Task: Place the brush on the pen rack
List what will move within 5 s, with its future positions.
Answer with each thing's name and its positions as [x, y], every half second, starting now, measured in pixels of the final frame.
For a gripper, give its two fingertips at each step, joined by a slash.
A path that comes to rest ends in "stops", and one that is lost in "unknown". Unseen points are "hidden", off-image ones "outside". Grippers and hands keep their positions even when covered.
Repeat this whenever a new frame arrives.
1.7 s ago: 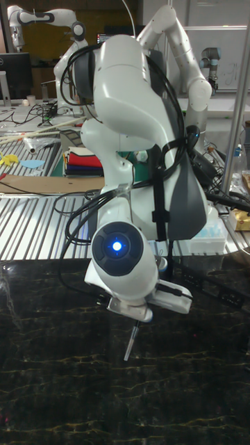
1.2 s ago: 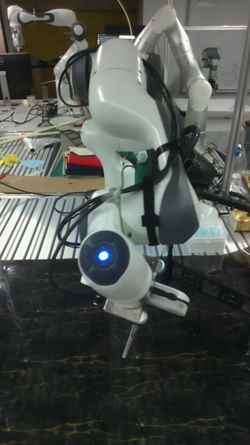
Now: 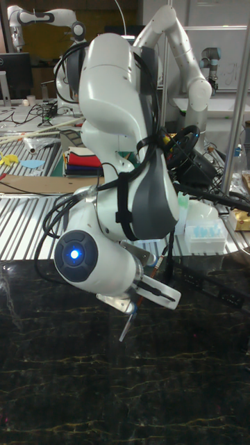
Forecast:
brown calligraphy brush with clear cap: [143, 294] [145, 291] [148, 289] [148, 286] [150, 283] [151, 279] [152, 277] [153, 277] [153, 273] [154, 269] [154, 266]
robot gripper: [145, 288]/[151, 291] [147, 285]/[153, 288] [150, 282]/[156, 285] [151, 279]/[157, 283] [152, 276]/[158, 280] [154, 271]/[160, 276] [155, 270]/[160, 274] [155, 269]/[161, 274] [155, 265]/[161, 270] [155, 261]/[161, 266] [156, 258]/[161, 263]

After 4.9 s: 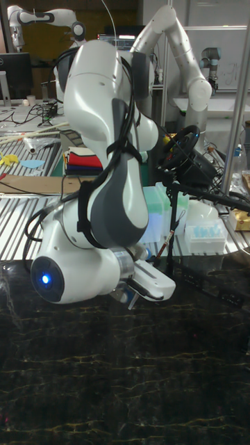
brown calligraphy brush with clear cap: [154, 266] [155, 267] [155, 268] [156, 269] [156, 265] [156, 261] [157, 257] [156, 256] [155, 254] [155, 251] [155, 249]
robot gripper: [155, 257]/[161, 262] [156, 259]/[161, 264] [157, 260]/[162, 265] [157, 261]/[162, 266] [157, 258]/[162, 263] [157, 254]/[162, 260] [159, 251]/[164, 256] [159, 249]/[163, 255] [157, 248]/[161, 254] [157, 245]/[160, 251] [157, 243]/[160, 249]

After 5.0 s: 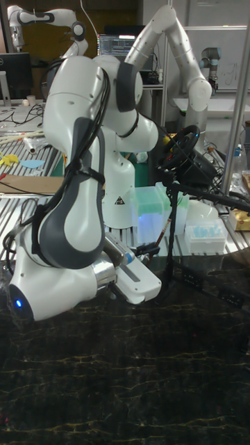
brown calligraphy brush with clear cap: [155, 249] [156, 247] [157, 245] [157, 247] [157, 248] [157, 247] [157, 245] stops
robot gripper: [157, 243]/[160, 249] [157, 241]/[161, 247] [158, 240]/[162, 246] [159, 241]/[163, 247] [159, 242]/[163, 248] [159, 240]/[163, 247] [158, 239]/[163, 245] [158, 238]/[162, 245] [158, 238]/[162, 244] stops

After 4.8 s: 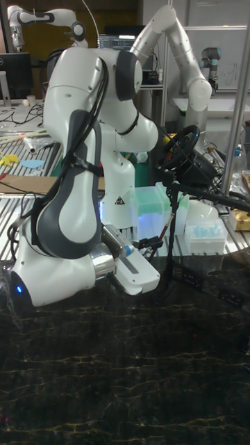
brown calligraphy brush with clear cap: [157, 245] [158, 241] [159, 238] [160, 237] [161, 239] [162, 241] [163, 242] [164, 242] [164, 242] [164, 242] [168, 241]
robot gripper: [159, 238]/[162, 244] [159, 234]/[163, 241] [160, 231]/[164, 237] [161, 230]/[165, 236] [162, 232]/[166, 238] [163, 234]/[167, 240] [164, 235]/[168, 242] [164, 236]/[169, 242] [165, 236]/[169, 242] [164, 236]/[170, 243] [159, 232]/[175, 248]

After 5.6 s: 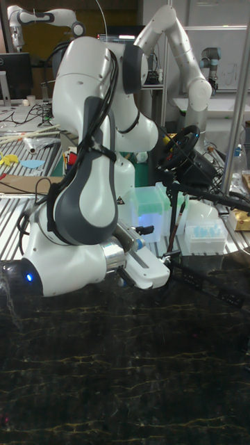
robot gripper: [154, 229]/[180, 253] [150, 232]/[178, 256] [147, 237]/[174, 260] [143, 244]/[171, 264] [141, 248]/[170, 266] [139, 252]/[168, 267] [136, 255]/[166, 268] [135, 256]/[165, 268] [134, 257]/[164, 267] [134, 257]/[162, 267] [131, 258]/[156, 266]

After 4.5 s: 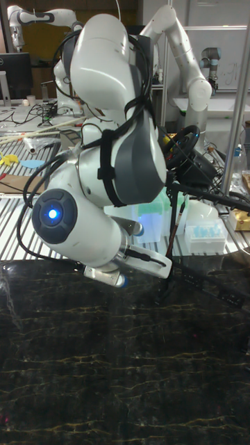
robot gripper: [134, 257]/[162, 267] [131, 258]/[156, 266] [129, 259]/[149, 265] [127, 260]/[142, 264] [124, 260]/[135, 263] [123, 261]/[129, 262] [122, 259]/[128, 259] [122, 258]/[128, 258] [122, 257]/[129, 257] [121, 259]/[127, 259] [121, 261]/[127, 261]

